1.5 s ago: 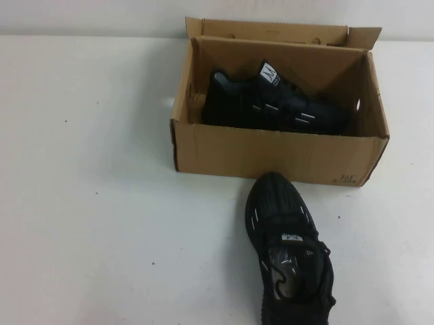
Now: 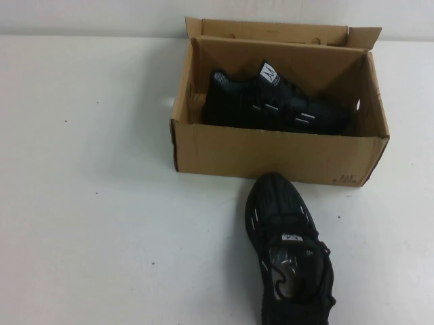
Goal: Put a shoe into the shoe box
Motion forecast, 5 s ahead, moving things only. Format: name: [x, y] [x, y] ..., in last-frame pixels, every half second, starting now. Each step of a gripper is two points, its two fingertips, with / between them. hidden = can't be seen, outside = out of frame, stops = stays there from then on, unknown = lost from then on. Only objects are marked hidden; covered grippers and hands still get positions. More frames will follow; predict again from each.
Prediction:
robot's left gripper: outside outside outside outside [10, 241]/[10, 241] [40, 254]/[40, 254] [41, 256]/[41, 256] [42, 260]/[42, 260] [42, 262]/[42, 262] [43, 267]/[43, 267] [49, 266]/[49, 266]
robot's right gripper: outside outside outside outside [328, 207]/[332, 206] [248, 263]/[281, 255] [247, 269]/[279, 262] [270, 265]/[305, 254] [253, 293]/[283, 286] [251, 300]/[278, 294] [265, 284]/[268, 283]

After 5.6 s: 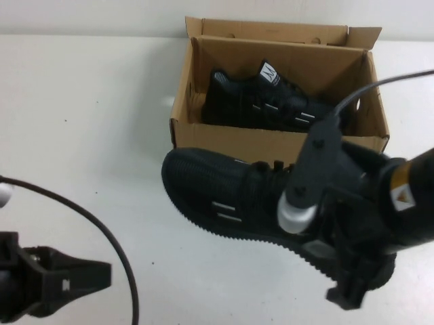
black sneaker: [278, 211] [309, 213] [314, 219] [319, 225] [329, 228] [335, 235] [335, 233] [323, 217] [316, 208] [319, 213] [321, 214]
robot's left gripper: [109, 272]/[109, 272] [133, 205]/[134, 205] [151, 197]/[160, 171] [198, 204]/[210, 176] [246, 183]/[251, 177] [247, 180]/[252, 175] [247, 189]/[252, 184] [231, 167]/[236, 162] [232, 164]/[237, 159] [236, 165]/[240, 160] [237, 166]/[241, 162]
robot's right gripper: [310, 248]/[310, 247] [352, 253]/[352, 252] [352, 263]/[352, 262] [352, 264]/[352, 263] [356, 271]/[356, 270] [350, 269]/[360, 246] [300, 136]/[352, 88] [338, 178]/[400, 198] [324, 177]/[361, 225] [328, 167]/[367, 209] [295, 166]/[334, 206]

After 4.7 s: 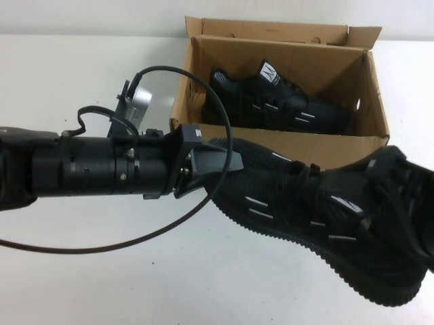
black sneaker: [320, 217] [321, 212] [323, 210] [334, 205] [343, 159] [323, 82] [302, 94] [281, 106] [268, 114] [267, 115] [267, 121]
robot's left gripper: [236, 166]/[241, 161] [237, 166]/[242, 162] [237, 167]/[247, 157] [207, 167]/[233, 153] [134, 127]/[135, 126] [98, 140]/[98, 140] [46, 116]/[46, 116] [45, 125]/[46, 125] [46, 126]/[46, 126] [49, 132]/[49, 132] [53, 143]/[53, 143]
robot's right gripper: [329, 182]/[370, 223] [273, 155]/[309, 192] [286, 171]/[288, 173] [310, 175]/[312, 176] [318, 147]/[320, 147] [286, 43]/[287, 44] [251, 81]/[252, 81] [245, 103]/[247, 103] [249, 109]/[250, 110] [244, 121]/[254, 126] [259, 74]/[276, 78]

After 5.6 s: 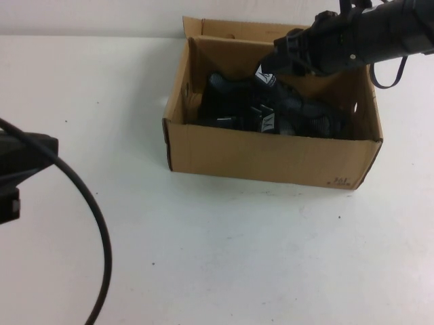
robot's left gripper: [53, 145]/[53, 145] [7, 174]/[7, 175] outside outside outside outside outside outside stops
robot's right gripper: [264, 66]/[274, 67] [290, 9]/[299, 7] outside outside outside outside outside outside outside outside outside

